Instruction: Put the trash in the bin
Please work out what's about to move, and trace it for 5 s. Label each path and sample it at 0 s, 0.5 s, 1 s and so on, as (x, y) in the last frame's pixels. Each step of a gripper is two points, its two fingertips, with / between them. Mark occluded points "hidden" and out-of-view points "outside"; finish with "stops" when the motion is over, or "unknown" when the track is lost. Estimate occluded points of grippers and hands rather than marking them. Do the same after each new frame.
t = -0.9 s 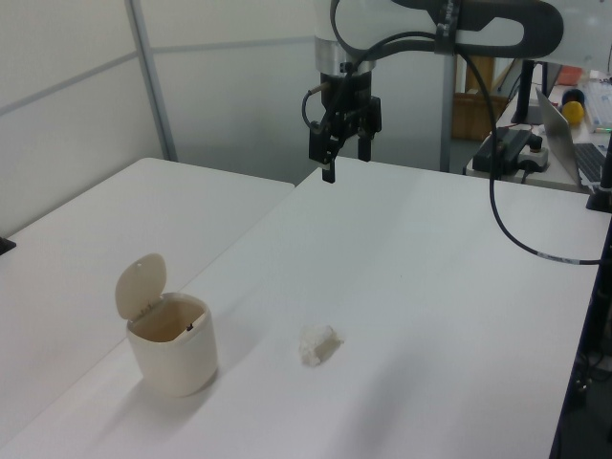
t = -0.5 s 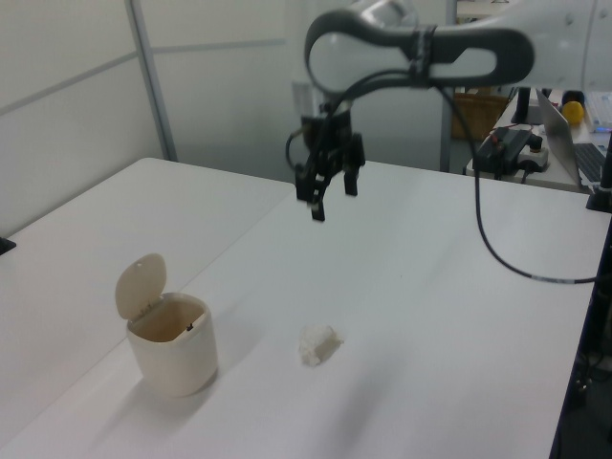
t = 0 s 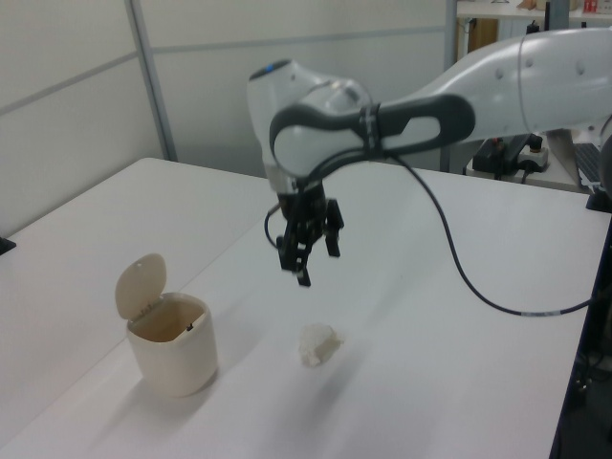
crumpled white tissue: (319, 344) (319, 344) (317, 344) (298, 329) (257, 283) (194, 283) hidden hidden hidden hidden hidden
gripper: (334, 258)/(307, 285) (327, 315)/(304, 344) (325, 332)/(311, 356) (312, 329)/(307, 335) (264, 282)/(261, 285) (191, 277)/(186, 281) (193, 286)/(169, 302) (253, 270)/(220, 296) (337, 195)/(302, 218) (367, 172)/(337, 196) (368, 178)/(338, 201)

